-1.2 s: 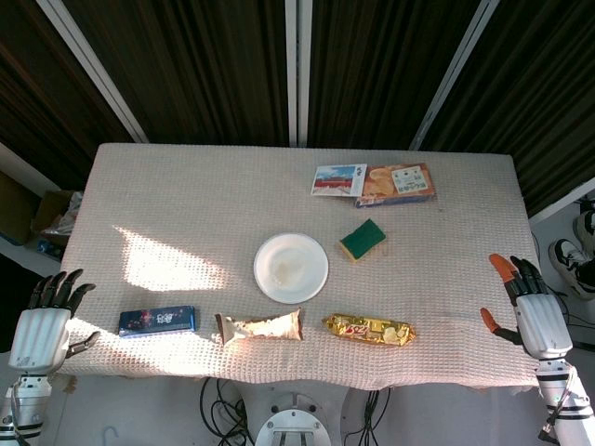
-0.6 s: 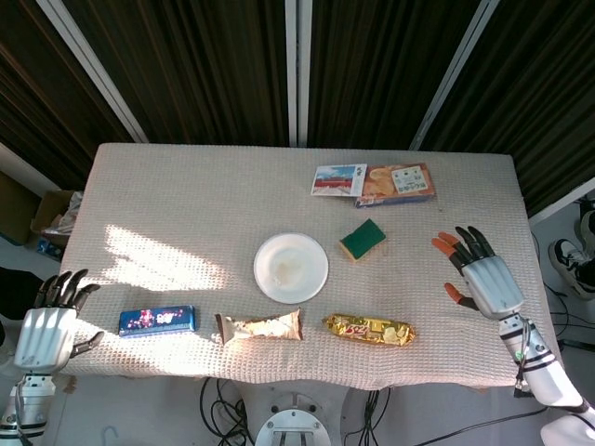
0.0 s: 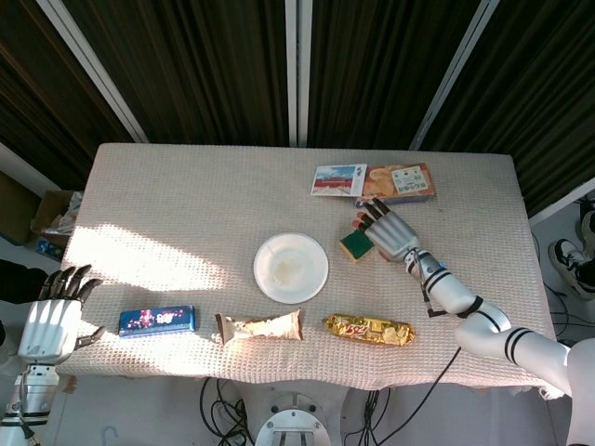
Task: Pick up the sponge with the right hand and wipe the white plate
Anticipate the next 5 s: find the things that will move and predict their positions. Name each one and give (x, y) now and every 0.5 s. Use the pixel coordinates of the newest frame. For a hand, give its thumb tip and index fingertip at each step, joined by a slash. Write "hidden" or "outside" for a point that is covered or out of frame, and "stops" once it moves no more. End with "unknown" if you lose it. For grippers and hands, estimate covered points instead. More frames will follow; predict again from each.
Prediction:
green and yellow sponge: (363, 240) (362, 240) (354, 242) (324, 253) (297, 259) (294, 250) (289, 252) (285, 257) (286, 263) (287, 255) (290, 248)
left robot hand: (105, 327)/(102, 281) (106, 326)/(104, 279) (106, 326)/(103, 279) (101, 329)/(97, 283) (94, 334)/(89, 288) (92, 336)/(86, 290) (91, 339)/(83, 291) stops
right robot hand: (380, 253)/(353, 223) (376, 250)/(353, 223) (366, 251)/(346, 226) (336, 260)/(313, 239) (307, 264)/(281, 250) (304, 255)/(277, 245) (299, 258)/(271, 250) (296, 262)/(269, 253) (298, 267)/(273, 256) (298, 261)/(275, 247) (302, 254)/(277, 240)

